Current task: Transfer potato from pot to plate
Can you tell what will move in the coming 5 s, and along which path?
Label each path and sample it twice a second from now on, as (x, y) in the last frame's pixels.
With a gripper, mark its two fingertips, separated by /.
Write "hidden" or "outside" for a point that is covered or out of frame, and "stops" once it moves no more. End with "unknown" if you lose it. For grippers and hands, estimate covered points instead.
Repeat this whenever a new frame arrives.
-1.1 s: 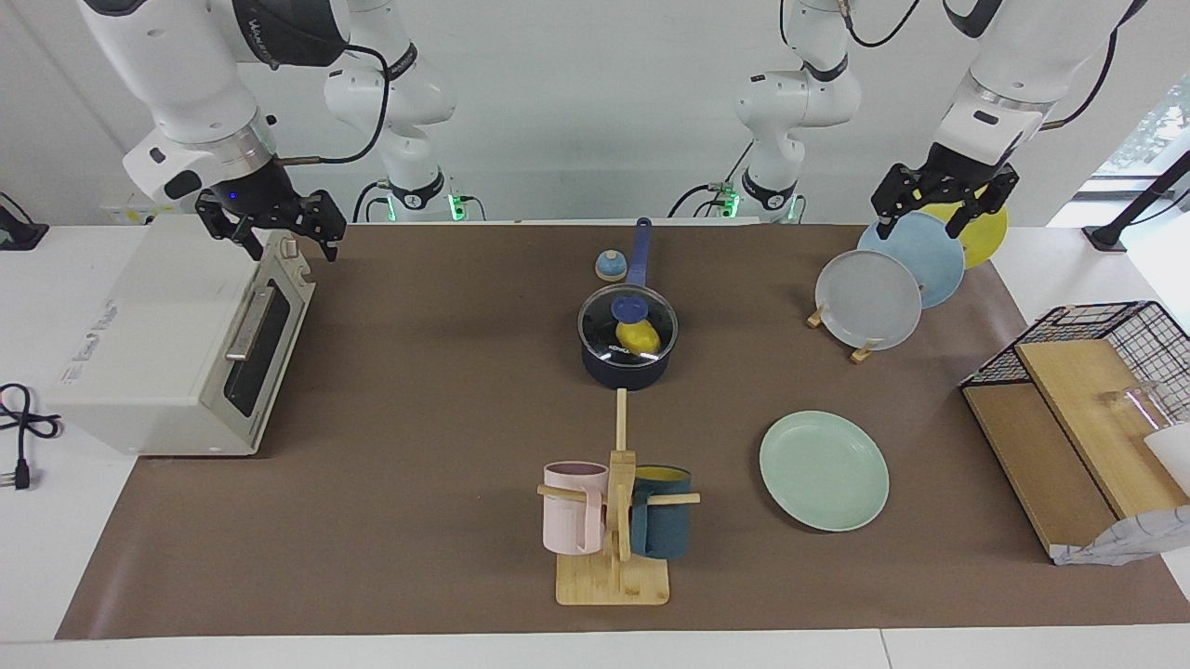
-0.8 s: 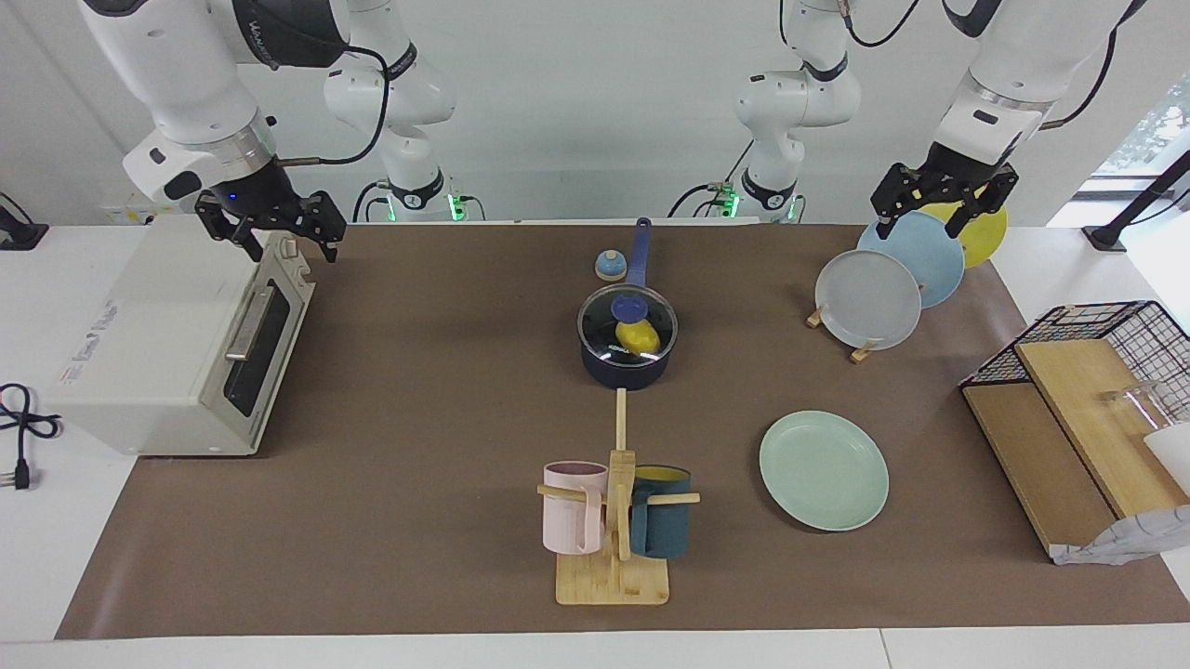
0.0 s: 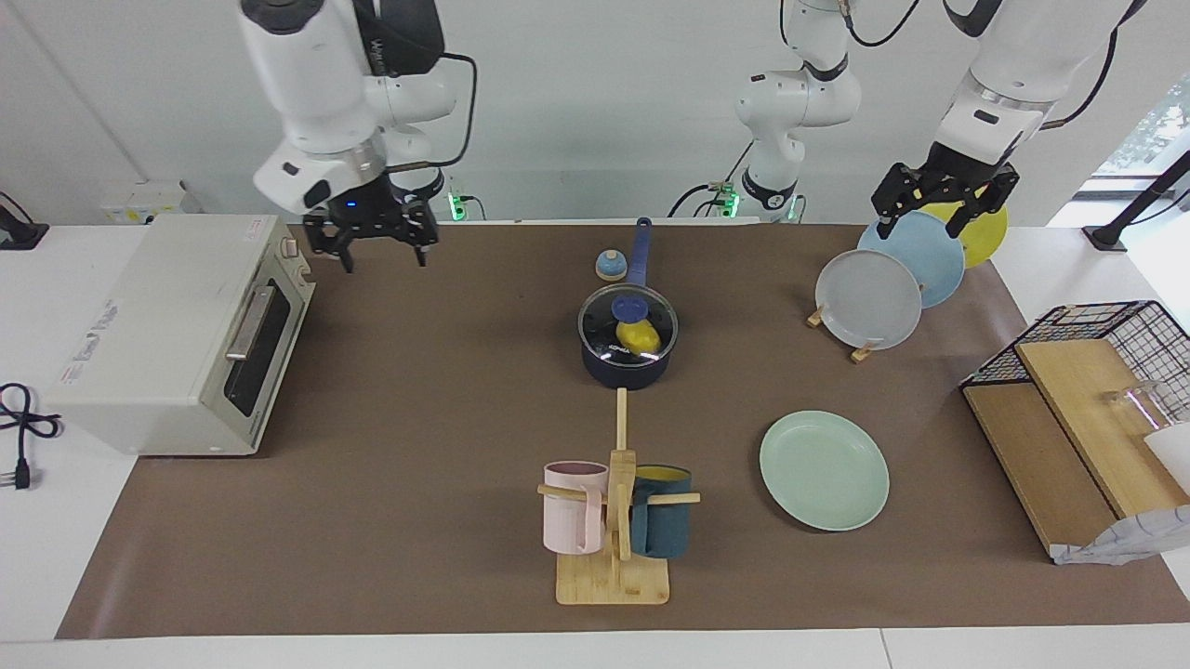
glass lid with blue knob: (628, 322) (628, 322) (628, 322) (628, 322) (626, 320) (588, 330) (452, 378) (411, 397) stops
robot's left gripper: (886, 234)/(951, 232) (886, 234)/(951, 232) (886, 234)/(951, 232) (881, 234)/(946, 232) (881, 234)/(946, 232) (879, 234)/(944, 232) (743, 265)/(802, 262) (613, 313)/(664, 310) (610, 330)/(658, 327) (612, 337)/(660, 334) (608, 345)/(654, 340)
robot's right gripper: (353, 268)/(420, 263) (566, 280)/(623, 277) (608, 295)/(661, 290) (604, 307)/(655, 302) (610, 310)/(644, 306) (582, 308)/(619, 305) (435, 357)/(474, 349) (388, 381)/(424, 373) (380, 383)/(426, 373) (333, 320)/(396, 308) (290, 267)/(358, 259)

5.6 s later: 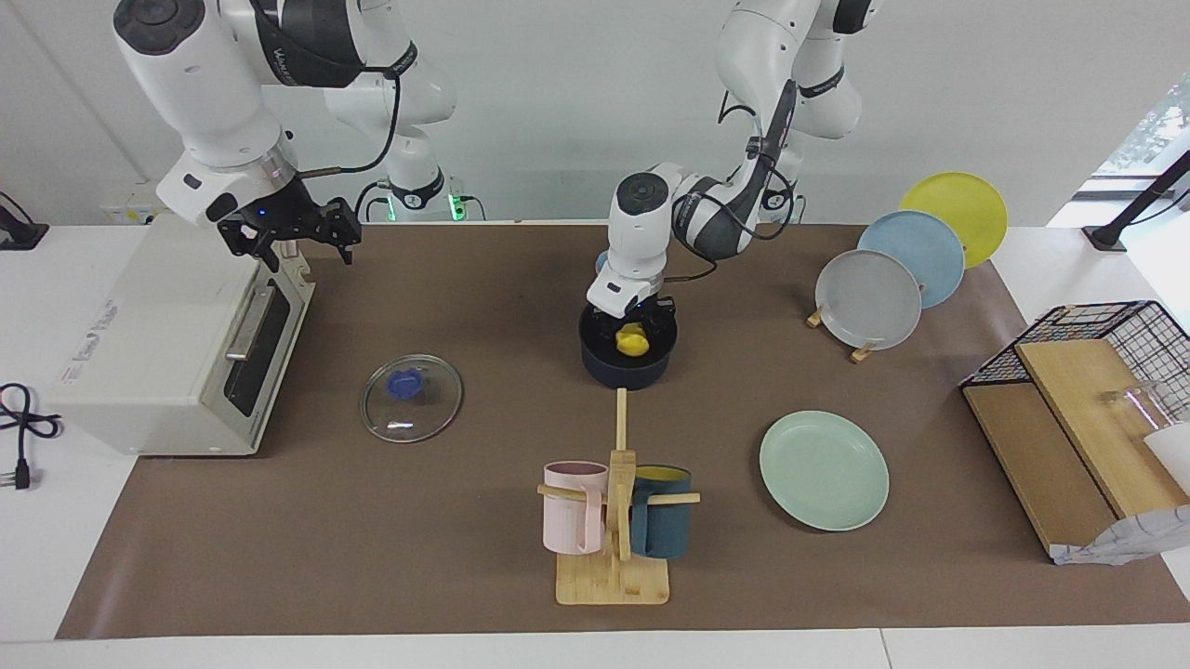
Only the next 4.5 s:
yellow potato: (632, 338) (642, 333) (728, 324) (834, 396) (836, 463) (824, 473) (816, 472) (810, 472) stops
robot's left gripper: (611, 346)/(645, 342) (616, 344)/(648, 339) (720, 321)/(757, 310) (826, 408)/(865, 403) (819, 476)/(857, 476) (811, 473)/(849, 476) (865, 420)/(927, 421) (914, 269)/(980, 264) (896, 221)/(959, 214) (891, 249)/(951, 243)

